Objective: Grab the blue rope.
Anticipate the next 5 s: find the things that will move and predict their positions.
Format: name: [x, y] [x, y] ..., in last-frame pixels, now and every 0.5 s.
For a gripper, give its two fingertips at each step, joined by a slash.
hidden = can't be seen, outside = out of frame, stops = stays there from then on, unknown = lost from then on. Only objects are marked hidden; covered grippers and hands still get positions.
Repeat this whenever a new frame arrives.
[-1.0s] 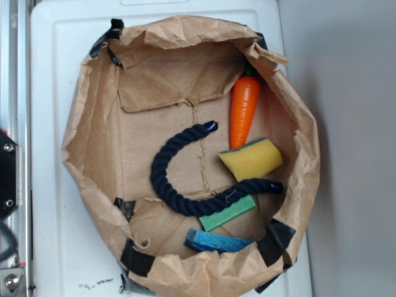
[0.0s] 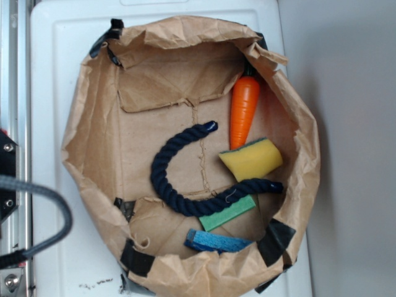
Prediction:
black robot gripper: outside outside [187, 108]/[184, 191] [225, 120]/[219, 195] [221, 118]/[215, 193] [204, 112]/[201, 179] [173, 148]/[170, 209] [170, 173]/[163, 220] [179, 175]/[174, 204] [189, 158]/[185, 191] [178, 136]/[176, 198]

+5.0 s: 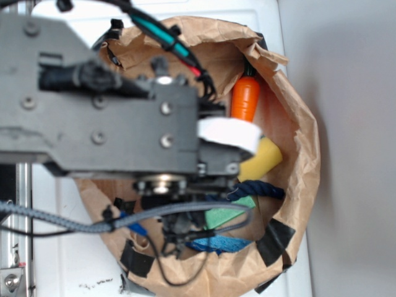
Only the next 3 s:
dark blue rope: [196, 173] [196, 173] [196, 174] [197, 174] [197, 165] [198, 157] hidden
black robot gripper: [178, 136]/[176, 198] [189, 155]/[184, 215] [196, 169]/[192, 216] [206, 182]/[204, 207] [209, 174]/[207, 192] [217, 158]/[215, 177] [226, 147]/[225, 166]

